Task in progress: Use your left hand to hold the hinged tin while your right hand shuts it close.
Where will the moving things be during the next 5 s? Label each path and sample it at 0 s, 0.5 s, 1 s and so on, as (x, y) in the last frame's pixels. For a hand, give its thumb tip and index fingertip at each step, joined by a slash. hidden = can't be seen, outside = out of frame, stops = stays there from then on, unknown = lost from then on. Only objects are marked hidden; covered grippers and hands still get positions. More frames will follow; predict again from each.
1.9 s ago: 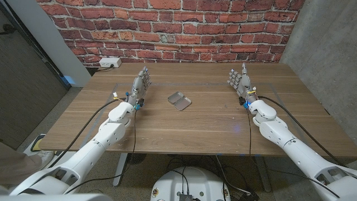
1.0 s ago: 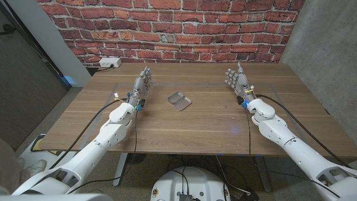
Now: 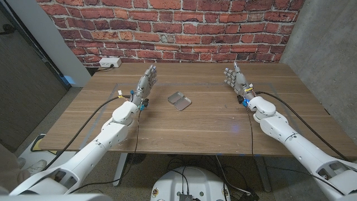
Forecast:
left robot hand: (152, 65)/(155, 67) (157, 63)/(158, 65) (160, 62)/(160, 62) (163, 63)/(162, 60) (169, 67)/(167, 59) (173, 75)/(169, 58) (174, 81)/(171, 57) (173, 83)/(174, 58) (172, 86)/(180, 61) (171, 88)/(182, 63) (169, 88)/(182, 64)

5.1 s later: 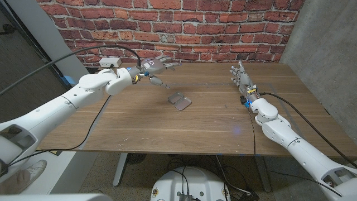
left robot hand: (169, 88)/(182, 64) (168, 90)/(182, 67) (168, 93)/(183, 72) (169, 94)/(185, 74) (169, 96)/(186, 77) (169, 97)/(187, 79) (169, 98)/(187, 80) (170, 98)/(186, 81) (169, 100)/(185, 83) (167, 101)/(184, 84) (166, 102)/(183, 85)

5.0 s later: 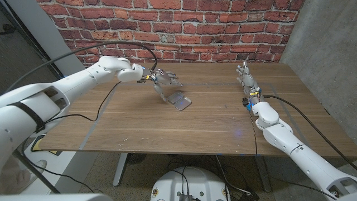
hinged metal tin: (180, 101) (180, 101) (180, 101) (180, 101) (180, 102) (180, 102) (180, 102) (180, 102) (179, 102) (180, 98) (182, 92)
left robot hand: (166, 102)/(183, 85) (167, 102)/(184, 87) (167, 104)/(185, 90) (168, 105)/(185, 92) (168, 106)/(185, 93) (169, 106)/(186, 94) (170, 107)/(187, 93) (171, 107)/(188, 93) (171, 107)/(189, 92) (173, 103)/(188, 86) (175, 98)/(187, 79)

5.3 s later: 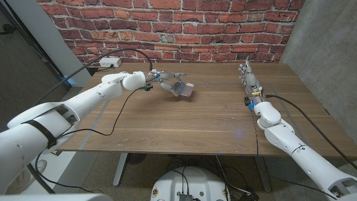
hinged metal tin: (183, 89) (185, 84) (187, 80) (189, 76) (190, 76) (193, 74) (197, 72) (200, 73) (203, 75) (205, 77) (206, 77)
left robot hand: (176, 95)/(186, 75) (178, 90)/(186, 70) (180, 85)/(186, 65) (182, 82)/(187, 63) (183, 82)/(187, 63) (185, 80)/(189, 61) (189, 78)/(193, 59) (192, 78)/(196, 60) (194, 79)/(199, 61) (197, 80)/(202, 62) (199, 80)/(204, 63)
right robot hand: (247, 60)/(241, 65) (247, 58)/(241, 64) (247, 58)/(241, 64) (248, 58)/(242, 64) (246, 60)/(240, 66) (238, 62)/(232, 70) (229, 62)/(226, 73) (226, 63)/(222, 74) (223, 63)/(219, 75) (223, 61)/(218, 74) (223, 60)/(216, 73)

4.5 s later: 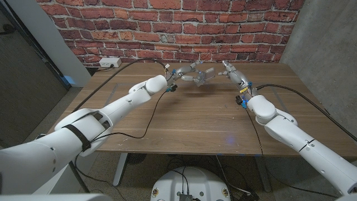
hinged metal tin: (205, 77) (206, 77) (206, 77) (205, 77) (204, 77) (204, 80) (203, 83) (202, 87) (200, 91) (199, 94) (199, 95)
left robot hand: (197, 80)/(202, 62) (199, 80)/(204, 63) (200, 81)/(206, 63) (201, 81)/(208, 63) (201, 81)/(209, 62) (201, 84)/(208, 65) (200, 88)/(208, 69) (200, 93)/(207, 73) (198, 97)/(205, 77) (197, 100)/(205, 80) (197, 103)/(205, 82)
right robot hand: (223, 61)/(218, 74) (223, 60)/(216, 73) (223, 59)/(215, 70) (216, 59)/(209, 69) (211, 59)/(204, 69) (213, 58)/(207, 67) (215, 57)/(209, 66) (215, 56)/(209, 65) (213, 55)/(208, 65) (212, 55)/(207, 65) (212, 57)/(206, 67)

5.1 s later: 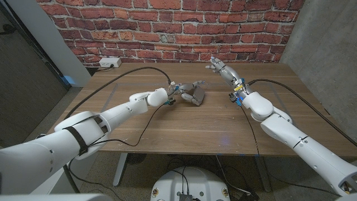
hinged metal tin: (199, 95) (198, 97) (198, 97) (197, 97) (194, 97) (192, 96) stops
left robot hand: (197, 103)/(205, 82) (198, 106)/(204, 83) (198, 106)/(205, 84) (196, 106)/(203, 84) (194, 106)/(201, 85) (191, 105)/(199, 85) (191, 104)/(198, 85) (191, 105)/(199, 85) (190, 104)/(197, 83) (187, 103)/(193, 82) (185, 101)/(190, 80)

